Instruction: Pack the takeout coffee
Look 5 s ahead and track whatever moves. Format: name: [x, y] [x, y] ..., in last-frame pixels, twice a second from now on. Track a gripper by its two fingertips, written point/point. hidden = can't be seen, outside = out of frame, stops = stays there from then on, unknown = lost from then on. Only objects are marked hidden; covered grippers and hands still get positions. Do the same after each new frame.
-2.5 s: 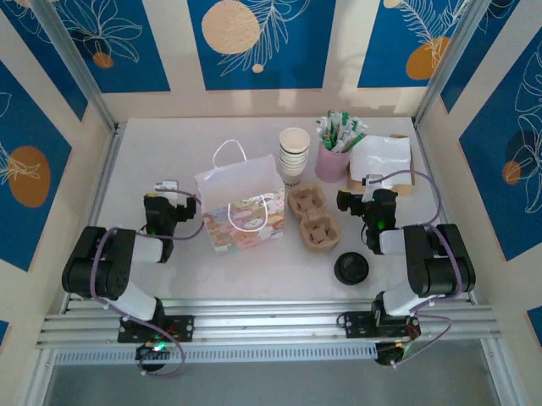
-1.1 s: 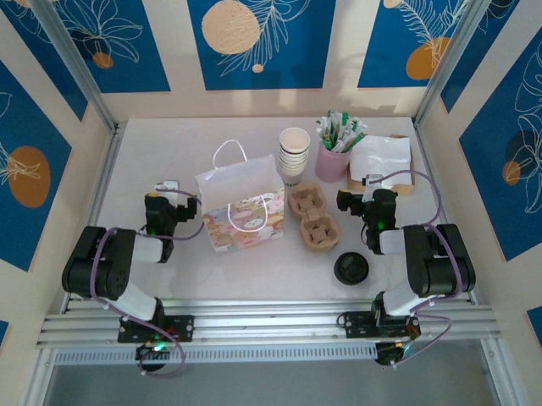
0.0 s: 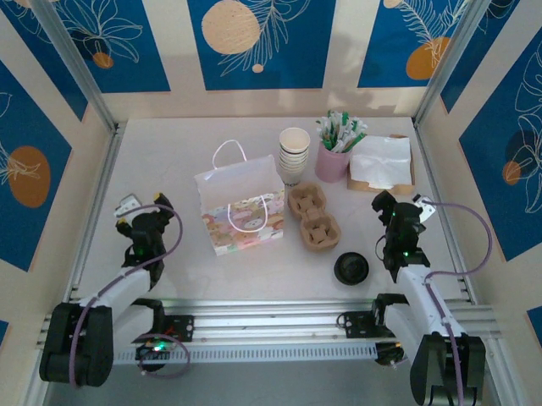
robot's left gripper: [128, 213]/[154, 196] [135, 217]/[149, 195] [160, 192]/[182, 179] [161, 199]/[185, 188] [158, 199]/[183, 189] stops
robot's right gripper: [388, 195]/[410, 216] [398, 197]/[414, 222] [387, 194]/[403, 216] [365, 180]/[384, 199] [320, 159]/[339, 168] [310, 143]/[323, 153] [308, 145]/[319, 154] [305, 144]/[314, 152] [305, 141]/[312, 147] [306, 140]/[311, 144] [308, 141]/[309, 142]

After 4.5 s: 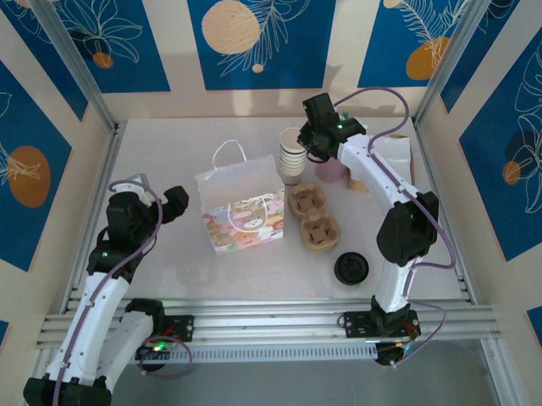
patterned paper gift bag: [241, 203] [241, 203] [241, 203] [241, 203] [241, 203] [241, 203] [241, 203] [241, 202] [237, 195] stops
paper coffee cup: [294, 145] [293, 144] [297, 136] [305, 124] [302, 159] [293, 226] [278, 251] [263, 243] [259, 231] [261, 232] [264, 244]
robot's left gripper: [155, 201]/[181, 189] [155, 201]/[181, 189] [155, 201]/[180, 189] [153, 200]/[178, 189] [151, 202]/[176, 190] [161, 232]/[177, 217] [178, 253]/[192, 240] [186, 262]/[199, 250] [201, 266]/[213, 256] [211, 265]/[224, 257] [221, 265]/[235, 258]
robot's right gripper: [306, 140]/[311, 144] [308, 141]/[309, 142] [311, 136]/[311, 137] [321, 117]/[322, 117] [338, 156]/[339, 156] [318, 224]/[318, 224] [294, 245]/[295, 245] [278, 235]/[279, 235] [275, 222]/[276, 222] [279, 225]/[280, 225] [283, 243]/[284, 243]

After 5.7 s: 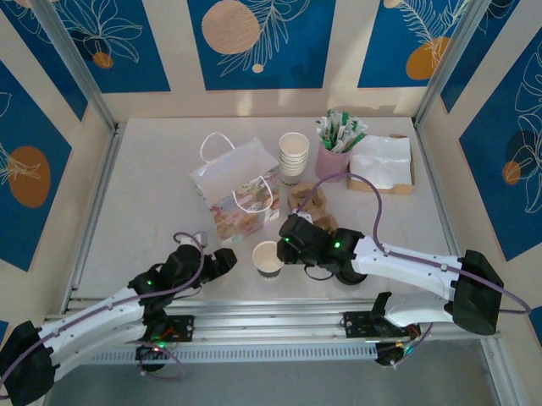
black plastic cup lid: [351, 267] [351, 267] [351, 267] [351, 267] [351, 267] [351, 266] [350, 265] [349, 264] [340, 254] [303, 248] [275, 249]
robot's right gripper: [282, 249]/[290, 249] [290, 237]/[324, 236] [341, 253]/[372, 266] [342, 261]/[369, 274] [342, 261]/[366, 273] [341, 261]/[365, 274] [342, 261]/[363, 272] [342, 258]/[363, 269] [335, 251]/[358, 258] [292, 252]/[315, 250] [268, 255]/[291, 249]

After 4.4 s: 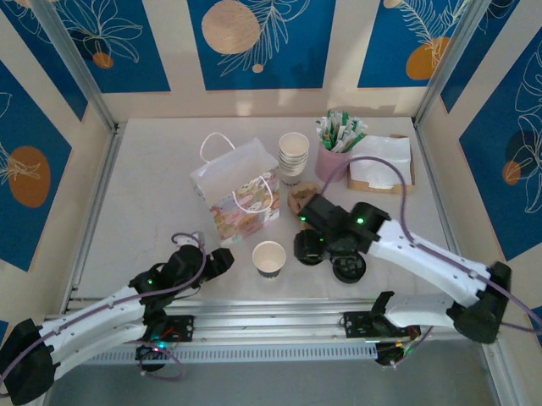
black plastic cup lid: [310, 248] [276, 249] [273, 251] [271, 253] stops
robot's left gripper: [217, 262]/[232, 255] [218, 262]/[232, 255] [218, 262]/[232, 255] [222, 267]/[236, 260] [227, 269]/[242, 263] [235, 270]/[251, 265] [238, 269]/[254, 265] [234, 263]/[250, 259] [226, 260]/[242, 257] stops
robot's right gripper: [302, 250]/[326, 250] [269, 253]/[291, 248] [267, 258]/[290, 252] [264, 259]/[286, 252] [262, 261]/[284, 253] [261, 261]/[283, 253] [261, 262]/[284, 253] [262, 262]/[283, 254] [263, 263]/[283, 256] [263, 263]/[283, 255] [257, 261]/[282, 252]

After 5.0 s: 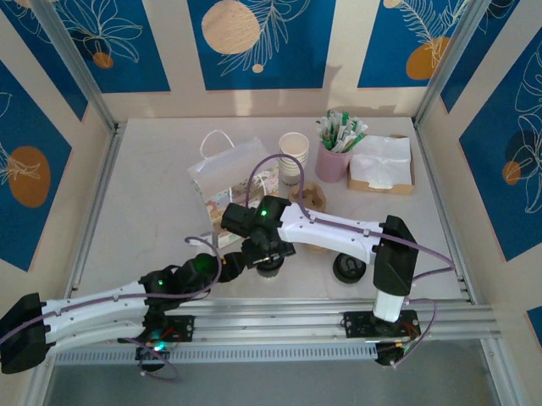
patterned paper gift bag: [234, 189] [234, 189] [234, 189] [234, 187] [233, 179] [232, 174] stops
robot's left gripper: [227, 259]/[242, 256] [224, 256]/[240, 253] [213, 253]/[228, 250] [201, 239]/[215, 233] [188, 221]/[201, 212] [178, 194]/[189, 182] [174, 203]/[188, 186] [215, 209]/[226, 199] [218, 192]/[226, 182] [221, 182]/[225, 175] [221, 178]/[223, 171]
robot's right gripper: [257, 261]/[282, 252] [254, 258]/[281, 249] [259, 247]/[287, 235] [278, 234]/[308, 224] [278, 234]/[309, 226] [280, 238]/[311, 231] [285, 233]/[316, 229] [285, 228]/[317, 226] [289, 222]/[319, 221] stops

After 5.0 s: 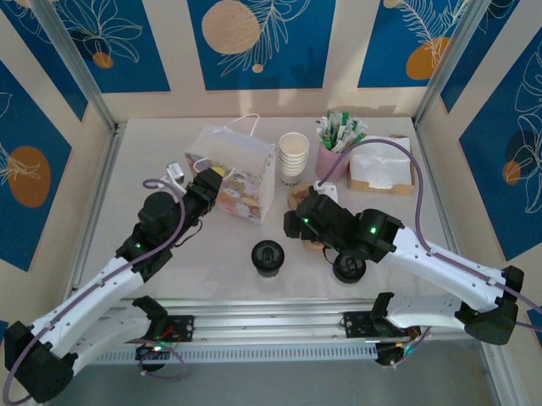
patterned paper gift bag: [232, 173] [233, 172] [227, 170] [225, 169] [227, 170] [231, 174] [237, 180] [243, 186] stops
robot's left gripper: [221, 178]/[223, 171] [220, 181]/[220, 181] [198, 183]/[198, 183] [196, 185]/[196, 185] [201, 185]/[201, 185] [201, 185]/[201, 185] [199, 189]/[199, 188] [192, 196]/[200, 190] [174, 194]/[191, 186] [153, 197]/[180, 183] [161, 210]/[182, 192]
robot's right gripper: [292, 219]/[321, 218] [291, 218]/[320, 217] [273, 201]/[304, 198] [257, 168]/[281, 166] [246, 147]/[266, 144] [259, 150]/[261, 149] [262, 161]/[263, 161] [266, 177]/[269, 176] [264, 171]/[285, 166] [310, 179]/[346, 175] [324, 218]/[339, 218]

